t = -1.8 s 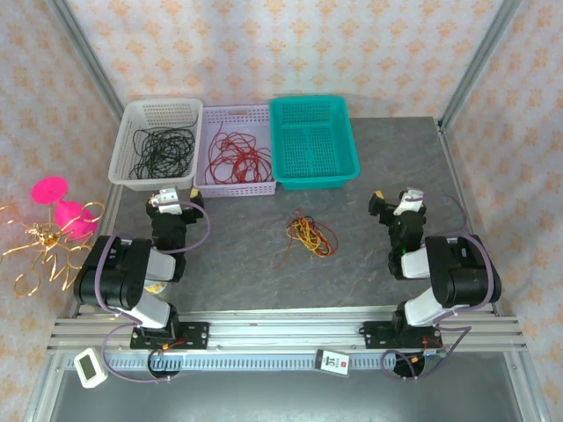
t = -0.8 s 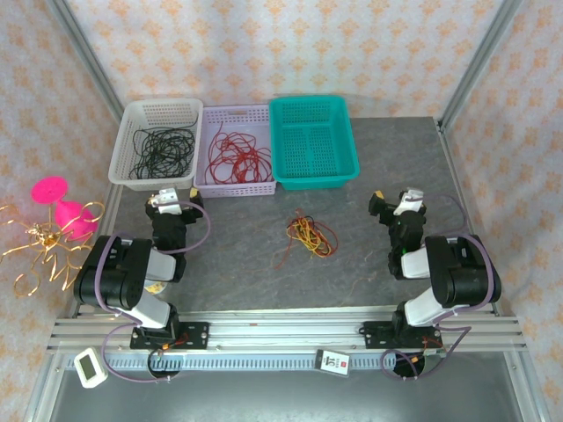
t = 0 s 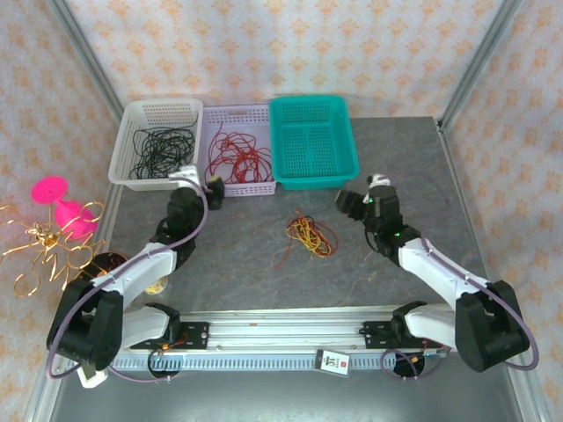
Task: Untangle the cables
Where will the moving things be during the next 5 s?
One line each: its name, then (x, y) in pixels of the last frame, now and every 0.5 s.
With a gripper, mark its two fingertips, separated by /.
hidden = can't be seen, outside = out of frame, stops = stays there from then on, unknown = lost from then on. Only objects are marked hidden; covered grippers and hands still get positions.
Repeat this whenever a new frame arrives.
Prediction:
red cable: (304, 236) (304, 236) (304, 236) (310, 237) (296, 244) (295, 214) (295, 184) (295, 154) (292, 155) (289, 155) (284, 170)
red cable: (320, 237) (320, 237) (320, 237) (320, 244) (299, 255) (306, 249) (312, 243) (318, 237) (320, 228) (321, 219) (323, 216)
black cable: (307, 233) (307, 233) (307, 233) (311, 244) (295, 256) (299, 246) (303, 235) (307, 225) (307, 217) (307, 209) (308, 206)
yellow cable bundle: (308, 236) (308, 236) (309, 236) (311, 248) (300, 254) (302, 244) (304, 233) (306, 222) (306, 214) (306, 206) (308, 203)
robot's left gripper: (199, 179)/(216, 177) (282, 242)/(296, 251) (286, 247)/(294, 251) (302, 218)/(303, 219) (318, 191)/(319, 192) (315, 143)/(316, 144) (299, 67)/(299, 68) (285, 50)/(286, 51) (296, 63)/(296, 64) (278, 62)/(279, 63) (227, 177)/(262, 191)
robot's right gripper: (345, 193)/(362, 198) (336, 216)/(351, 219) (335, 215)/(349, 219) (320, 206)/(331, 202) (298, 213)/(306, 201) (311, 218)/(317, 215) (321, 219)/(330, 219) (320, 214)/(335, 212) (296, 190)/(313, 180) (301, 179)/(304, 178) (322, 175)/(322, 175)

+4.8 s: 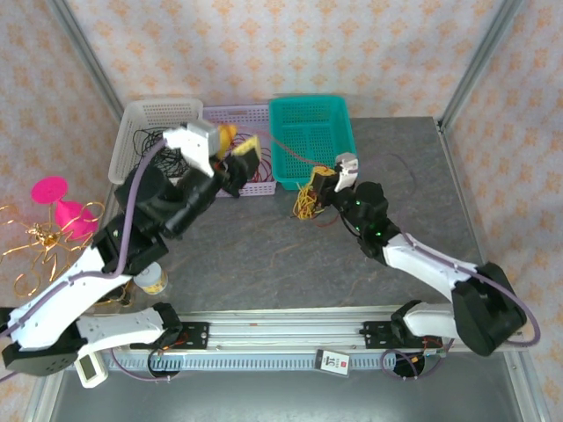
red cable: (287, 156) (280, 191) (273, 227) (268, 248) (268, 249) (277, 244) (289, 190) (265, 126) (243, 103) (233, 115) (245, 138)
red cable: (322, 214) (325, 219) (327, 224) (329, 227) (329, 228) (311, 220) (308, 222) (311, 223) (319, 223) (319, 220) (314, 212)
black cable: (307, 204) (310, 209) (314, 215) (315, 219) (314, 222) (304, 220) (302, 218) (305, 219) (305, 223) (304, 221) (302, 210)
yellow cable bundle: (306, 201) (310, 206) (314, 210) (316, 214) (315, 216) (304, 210) (300, 214) (300, 215) (299, 221) (299, 218) (290, 208)
robot's left gripper: (235, 127)/(256, 136) (250, 201)/(280, 221) (278, 192)/(299, 212) (295, 193)/(310, 208) (310, 197)/(310, 197) (307, 185)/(308, 186) (288, 134)/(288, 134) (242, 59)/(243, 60) (211, 15)/(211, 16) (214, 51)/(214, 51) (235, 134)/(235, 134)
robot's right gripper: (314, 169)/(315, 169) (321, 186)/(321, 186) (321, 187)/(321, 186) (319, 187)/(319, 187) (317, 188)/(318, 188) (302, 191)/(308, 189) (306, 197)/(313, 195) (311, 197)/(322, 196) (317, 208)/(329, 207) (321, 209)/(333, 209) (328, 216)/(340, 216)

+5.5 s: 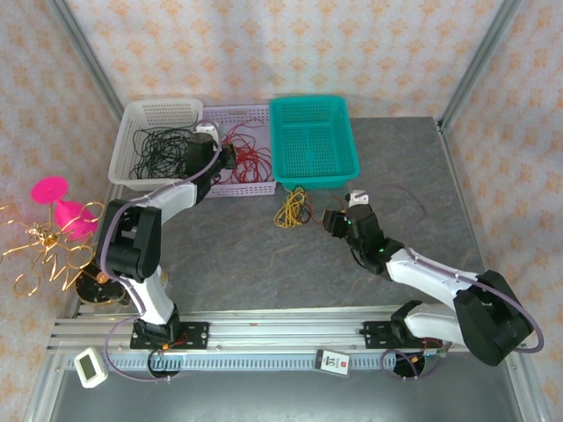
red cable: (317, 211) (317, 211) (317, 212) (317, 212) (317, 213) (317, 213) (317, 214) (317, 214) (317, 204) (319, 186) (311, 178)
black cable: (302, 210) (302, 210) (302, 210) (302, 210) (302, 210) (302, 210) (302, 210) (302, 210) (303, 214) (310, 221) (312, 219)
yellow cable bundle: (290, 208) (290, 208) (290, 208) (290, 208) (290, 208) (290, 208) (290, 208) (290, 208) (294, 210) (305, 217) (307, 223)
robot's left gripper: (231, 147)/(231, 147) (229, 156)/(240, 154) (215, 138)/(238, 135) (216, 165)/(236, 165) (236, 182)/(253, 185) (244, 187)/(260, 191) (243, 191)/(259, 195) (241, 192)/(258, 196) (259, 196)/(274, 204) (309, 173)/(321, 190) (326, 168)/(326, 168)
robot's right gripper: (329, 212)/(342, 213) (328, 213)/(341, 214) (334, 204)/(348, 208) (331, 224)/(341, 231) (340, 227)/(341, 228) (324, 207)/(332, 216) (330, 210)/(339, 221) (333, 217)/(338, 222) (342, 199)/(342, 199) (327, 153)/(327, 153) (319, 151)/(319, 151)

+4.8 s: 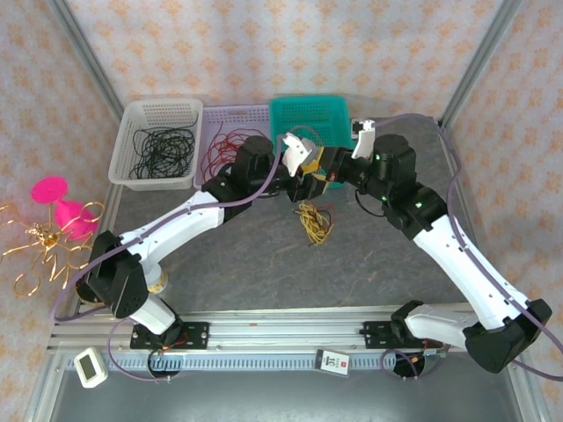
red cable: (320, 180) (299, 173) (285, 159) (274, 142) (264, 124) (254, 112) (244, 120) (234, 125) (233, 135) (238, 146) (240, 150)
black cable: (318, 221) (304, 217) (297, 212) (298, 215) (299, 217) (300, 221) (299, 229) stops
yellow cable bundle: (313, 222) (300, 222) (298, 215) (295, 218) (293, 222) stops
robot's left gripper: (319, 165)/(329, 179) (317, 162)/(317, 163) (307, 151)/(308, 152) (306, 131)/(306, 131) (275, 46)/(275, 47) (246, 34)/(247, 35) (241, 56)/(241, 56) (216, 51)/(216, 51) (241, 101)/(242, 101) (231, 139)/(245, 138) (210, 143)/(228, 142)
robot's right gripper: (320, 151)/(320, 151) (337, 139)/(354, 143) (301, 205)/(316, 196) (288, 199)/(294, 195) (295, 224)/(303, 223) (302, 217)/(313, 216) (315, 220)/(328, 219) (316, 223)/(329, 223) (317, 223)/(331, 223) (314, 221)/(329, 222) (303, 209)/(314, 208)

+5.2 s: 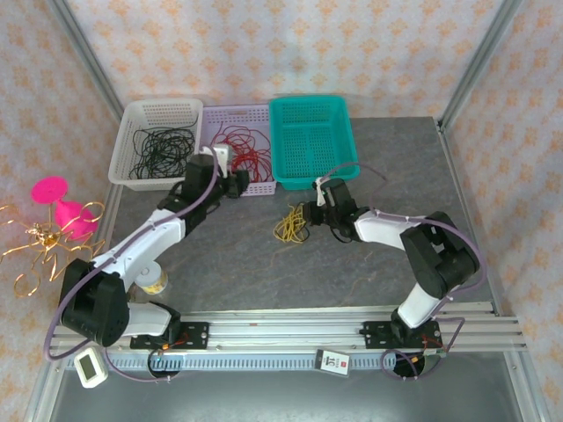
black cable: (300, 229) (308, 241) (306, 235) (303, 229) (301, 219) (297, 189) (271, 145) (184, 123) (174, 131) (173, 137) (170, 142)
yellow cable bundle: (290, 225) (297, 240) (297, 234) (297, 229) (295, 225) (287, 227) (294, 229) (298, 242) stops
robot's left gripper: (228, 171)/(245, 172) (277, 214)/(287, 219) (295, 218)/(299, 223) (299, 215)/(299, 215) (294, 204)/(295, 205) (284, 163)/(284, 163) (259, 115)/(260, 115) (156, 75)/(156, 75) (154, 100)/(155, 100) (170, 103)/(171, 103) (162, 105)/(163, 104)
robot's right gripper: (305, 210)/(310, 209) (308, 219)/(309, 219) (306, 217)/(307, 216) (303, 219)/(305, 218) (291, 213)/(302, 212) (300, 228)/(311, 229) (313, 219)/(327, 219) (312, 217)/(328, 216) (313, 219)/(328, 217) (312, 222)/(327, 220) (312, 227)/(328, 225)

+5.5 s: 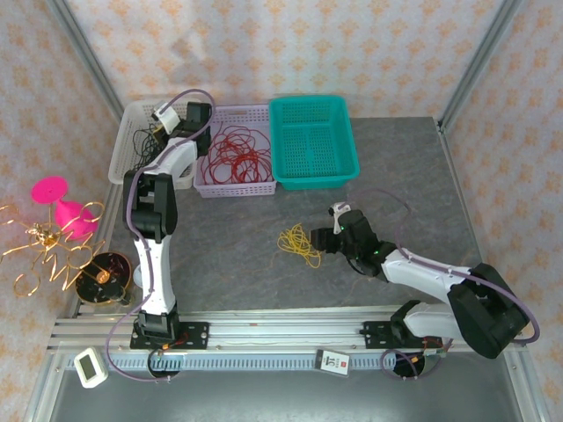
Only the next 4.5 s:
yellow cable bundle: (299, 244) (299, 244) (299, 244) (298, 244) (300, 230) (301, 217) (301, 214) (295, 220) (287, 226) (284, 228)
robot's left gripper: (154, 133)/(156, 131) (152, 136)/(174, 117) (170, 110)/(195, 94) (218, 153)/(237, 149) (258, 189)/(274, 193) (280, 181)/(296, 190) (283, 194)/(292, 198) (273, 231)/(275, 231) (263, 237)/(263, 237) (259, 238)/(260, 238)
robot's right gripper: (314, 233)/(329, 230) (314, 232)/(329, 229) (317, 237)/(330, 236) (313, 248)/(321, 248) (320, 225)/(320, 225) (320, 201)/(321, 201) (322, 204)/(322, 204) (326, 198)/(326, 198) (337, 178)/(337, 178) (343, 156)/(343, 156)

